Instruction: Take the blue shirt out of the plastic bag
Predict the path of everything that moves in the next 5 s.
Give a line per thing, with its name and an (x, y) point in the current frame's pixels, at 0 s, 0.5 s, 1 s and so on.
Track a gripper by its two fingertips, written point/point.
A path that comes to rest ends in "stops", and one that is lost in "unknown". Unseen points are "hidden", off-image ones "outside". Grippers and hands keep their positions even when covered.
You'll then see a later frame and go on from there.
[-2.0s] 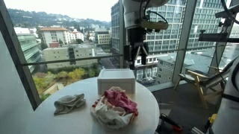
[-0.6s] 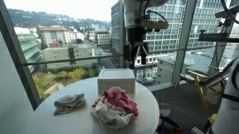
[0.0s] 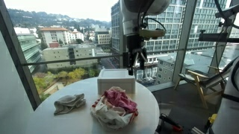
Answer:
pink and peach garment: (118, 100) (118, 100) (118, 100) (119, 102) (119, 102) (118, 97) (116, 87) (117, 81) (119, 83) (119, 83) (116, 77)
gripper: (142, 69)/(132, 75) (135, 94)/(126, 101) (127, 99)/(117, 106) (126, 103)/(117, 110) (122, 108)/(117, 112) (121, 104)/(119, 105) (120, 81)/(118, 83) (120, 66)/(118, 67) (122, 65)/(120, 66) (123, 67)/(121, 68) (114, 51)/(111, 51)

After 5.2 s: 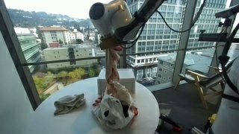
pink and peach garment: (114, 73) (117, 75) (118, 77) (118, 79) (119, 82) stops
gripper: (114, 41)/(111, 42) (120, 39)/(118, 40) (124, 44)/(122, 45) (119, 53)/(117, 54) (120, 63)/(118, 63) (121, 68)/(114, 69) (123, 71)/(113, 73) (127, 87)/(117, 91) (129, 105)/(119, 113) (129, 103)/(120, 111) (123, 103)/(115, 111)

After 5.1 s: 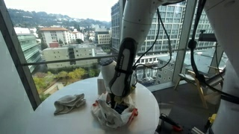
dark blue shirt: (118, 111) (118, 111) (118, 111) (119, 109) (120, 106) (121, 102) (122, 96) (121, 91) (118, 81) (113, 74) (108, 67)
white and red plastic bag: (114, 112) (114, 111) (115, 110) (116, 109) (117, 108) (118, 107) (119, 110) (119, 111) (119, 109) (118, 107) (117, 107)
gripper: (122, 103)/(114, 112) (123, 105)/(115, 113) (121, 108)/(116, 113) (120, 109)/(117, 111) (122, 105)/(120, 107) (126, 87)/(125, 90) (124, 67)/(122, 70) (123, 57)/(122, 60) (116, 53)/(114, 55) (109, 44)/(106, 46) (102, 32)/(100, 33)

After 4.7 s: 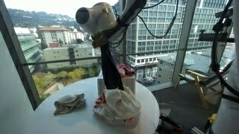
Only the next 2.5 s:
dark blue shirt: (111, 71) (106, 64) (105, 64) (106, 67) (107, 70) (108, 73)
gripper: (105, 37)/(102, 38) (102, 31)/(100, 32) (102, 32)/(100, 33) (109, 41)/(107, 42) (113, 43)/(107, 45) (112, 42)/(102, 44)

